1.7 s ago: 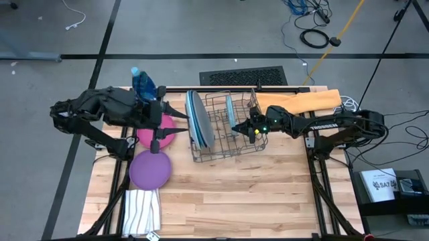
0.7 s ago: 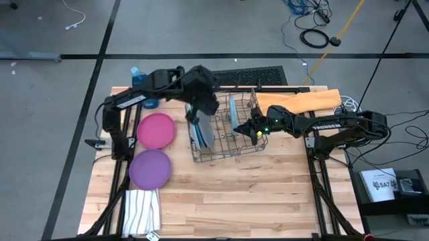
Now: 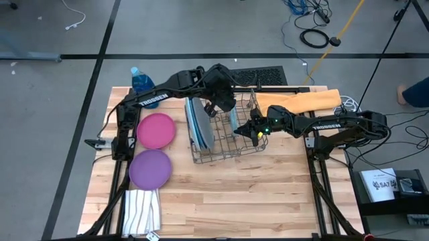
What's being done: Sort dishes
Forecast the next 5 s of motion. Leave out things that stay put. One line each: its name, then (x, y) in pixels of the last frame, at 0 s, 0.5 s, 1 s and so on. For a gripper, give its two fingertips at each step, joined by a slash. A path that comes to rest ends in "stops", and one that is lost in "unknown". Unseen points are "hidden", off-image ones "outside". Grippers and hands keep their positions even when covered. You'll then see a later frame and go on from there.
wire dish rack: (225, 127) (225, 128) (225, 130) (224, 133) (224, 134) (224, 135) stops
small teal plate: (233, 117) (233, 118) (233, 119) (233, 121) (233, 122) (233, 122) (233, 123) stops
large gray plate: (203, 121) (203, 124) (202, 128) (202, 132) (202, 133) (203, 135) (204, 137) stops
large blue plate: (197, 122) (197, 125) (196, 129) (197, 132) (197, 134) (198, 136) (199, 139) (200, 139) stops
large light blue plate: (194, 123) (193, 126) (193, 130) (194, 134) (194, 135) (195, 138) (196, 141) (196, 141) stops
robot's left gripper: (234, 96)/(232, 99) (232, 104)/(228, 108) (232, 107)/(229, 112) (234, 109)/(231, 113) (239, 113)/(235, 117) (235, 118)/(231, 122) (237, 122)/(233, 126) (236, 123)/(232, 127) (237, 122)/(234, 126) (236, 110)/(233, 116) (209, 110)/(206, 118)

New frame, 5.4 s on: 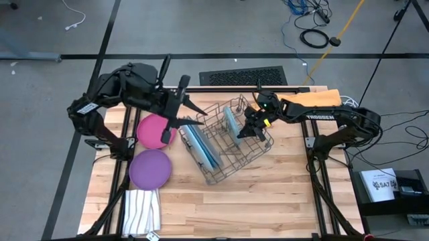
large gray plate: (205, 142) (205, 151) stops
large blue plate: (202, 143) (202, 153) stops
large light blue plate: (198, 145) (198, 155) stops
robot's left gripper: (207, 116)/(204, 124) (204, 119)/(201, 127) (201, 121)/(198, 129) stops
robot's right gripper: (238, 139)/(238, 139) (236, 140)/(236, 140) (237, 144)/(237, 144) (240, 143)/(240, 143) (240, 143)/(240, 142) (239, 142)/(237, 139) (239, 141)/(237, 138) (240, 137)/(237, 132) (241, 136)/(238, 129) (241, 138)/(238, 131) (237, 143)/(236, 138)

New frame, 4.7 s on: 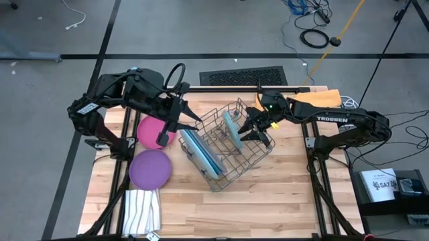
small teal plate: (233, 130) (228, 129) (231, 127) (230, 126) (230, 126) (228, 119) (226, 119) (226, 125) stops
robot's left gripper: (201, 122)/(198, 129) (201, 122)/(198, 129) (202, 121)/(199, 129) (201, 121)/(199, 129) (201, 122)/(198, 129) (201, 123)/(198, 130) (200, 124)/(196, 132) (199, 130)/(195, 137) stops
robot's right gripper: (240, 139)/(238, 133) (237, 145)/(235, 139) (237, 147)/(236, 140) (229, 142)/(228, 133) (226, 144)/(227, 136) (226, 137)/(227, 135) (228, 136)/(228, 136) (233, 135)/(233, 135) stops

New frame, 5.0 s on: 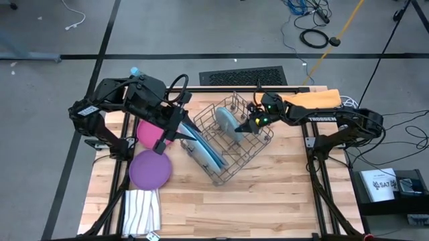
wire dish rack: (226, 137) (226, 138) (226, 139) (230, 136) (232, 134) stops
small teal plate: (229, 125) (230, 125) (231, 126) (234, 123) (236, 122) (238, 121) (239, 120) stops
large gray plate: (206, 144) (207, 145) (207, 146) (210, 144) (213, 143) (215, 142) stops
large blue plate: (204, 145) (204, 147) (204, 148) (208, 146) (211, 145) (213, 144) stops
large light blue plate: (200, 148) (201, 150) (202, 151) (206, 149) (208, 148) (210, 147) stops
robot's right gripper: (236, 134)/(236, 134) (236, 136)/(237, 135) (237, 137)/(239, 135) (239, 133)/(241, 130) (238, 125)/(242, 123) (239, 120)/(244, 118) (239, 117)/(245, 114) (240, 116)/(246, 111) (242, 115)/(249, 107) (241, 113)/(247, 105) (237, 109)/(243, 100)

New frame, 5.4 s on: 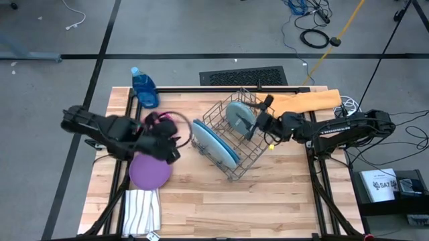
pink plate: (156, 131) (156, 131) (156, 129) (156, 128) (156, 128) (156, 129) (157, 129) (156, 128) (160, 120) (167, 109) (175, 96)
robot's left gripper: (178, 131)/(181, 136) (166, 139)/(170, 143) (166, 143)/(172, 148) (165, 145)/(168, 149) (171, 148)/(171, 148) (162, 139)/(166, 143) (161, 142)/(167, 148) (163, 142)/(163, 142) (171, 135)/(171, 135) (169, 123)/(169, 123) (174, 106)/(174, 106)
robot's right gripper: (236, 111)/(242, 101) (238, 121)/(242, 110) (242, 121)/(246, 109) (242, 121)/(246, 109) (242, 121)/(246, 109) (242, 121)/(246, 110) (242, 121)/(246, 110) (242, 121)/(246, 109) (242, 121)/(246, 110) (242, 123)/(245, 112) (249, 128)/(252, 117)

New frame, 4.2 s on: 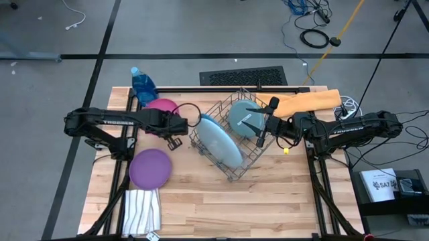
wire dish rack: (235, 133) (235, 133) (235, 133) (235, 133) (235, 133) (234, 136) (230, 138) (224, 138) (222, 138) (225, 139) (227, 141)
small teal plate: (246, 118) (246, 118) (246, 118) (246, 118) (246, 118) (245, 121) (242, 124) (239, 125) (238, 126) (240, 128) (242, 129)
pink plate: (162, 116) (170, 104) (178, 91) (186, 78) (189, 81) (190, 83) (191, 84) (191, 84) (191, 83) stops
large gray plate: (222, 139) (220, 139) (219, 140) (217, 141) (217, 141) (216, 144) (211, 145) (204, 141) (201, 140) (203, 141) (205, 142)
large blue plate: (221, 141) (219, 141) (217, 142) (215, 143) (215, 143) (214, 146) (208, 146) (200, 143) (196, 141) (198, 143) (200, 144)
large light blue plate: (219, 143) (217, 143) (215, 144) (213, 145) (213, 145) (212, 149) (205, 149) (197, 145) (193, 143) (195, 145) (197, 146)
robot's left gripper: (169, 131)/(169, 131) (170, 117)/(170, 117) (183, 101)/(183, 101) (192, 99)/(192, 99) (194, 102)/(194, 102) (195, 104)/(195, 104) (195, 104)/(195, 104) (195, 104)/(195, 104) (195, 104)/(195, 104) (195, 104)/(195, 104) (198, 101)/(198, 101)
robot's right gripper: (242, 121)/(246, 110) (243, 130)/(245, 119) (256, 115)/(259, 110) (268, 116)/(273, 109) (268, 112)/(272, 106) (268, 113)/(269, 112) (267, 118)/(268, 118) (265, 119)/(265, 119) (253, 127)/(253, 127) (263, 125)/(264, 125) (265, 132)/(265, 132)

